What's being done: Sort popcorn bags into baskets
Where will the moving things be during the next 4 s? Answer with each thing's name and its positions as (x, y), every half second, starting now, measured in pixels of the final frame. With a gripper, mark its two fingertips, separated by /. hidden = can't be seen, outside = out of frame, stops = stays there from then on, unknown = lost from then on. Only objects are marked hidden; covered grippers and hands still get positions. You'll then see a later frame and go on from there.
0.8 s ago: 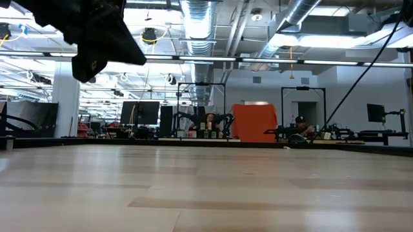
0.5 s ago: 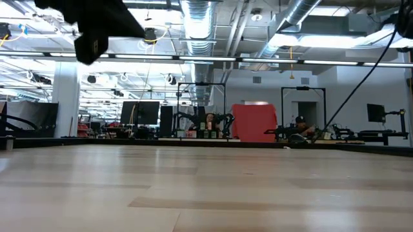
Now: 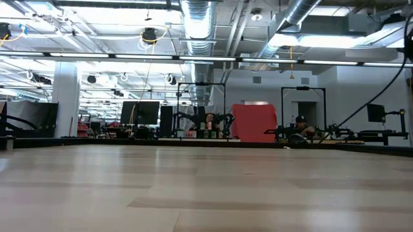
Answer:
robot's left gripper: outside outside outside outside (68, 18)/(68, 18) (79, 39)/(79, 39) stops
robot's right gripper: outside outside outside outside/(359, 4) (338, 33)/(329, 43) (322, 59)/(318, 67) (323, 65)/(319, 73) stops

